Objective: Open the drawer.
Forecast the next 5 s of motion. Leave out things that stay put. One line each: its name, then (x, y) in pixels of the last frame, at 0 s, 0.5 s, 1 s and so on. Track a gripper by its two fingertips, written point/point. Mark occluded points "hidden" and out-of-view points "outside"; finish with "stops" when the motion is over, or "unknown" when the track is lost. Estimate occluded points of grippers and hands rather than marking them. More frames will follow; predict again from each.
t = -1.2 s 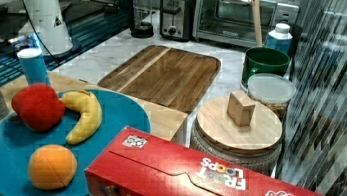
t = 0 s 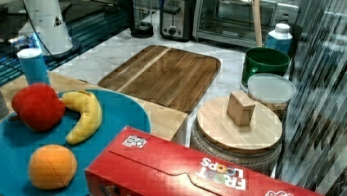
robot gripper: outside (143, 16)/(155, 21) (133, 36)/(145, 36) (125, 54)/(140, 48) (116, 71)/(136, 59) (113, 79)/(135, 68) (110, 87)/(134, 76) (107, 92)/(134, 83) (104, 98)/(133, 90) (114, 93)/(143, 85) (124, 88)/(153, 79)

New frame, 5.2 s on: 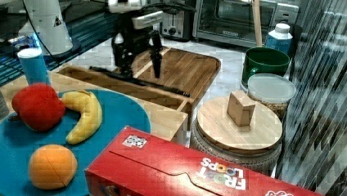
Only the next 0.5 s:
wooden drawer: (106, 106) (131, 86)
robot gripper: (128, 86)/(157, 77) (152, 66)/(172, 60)

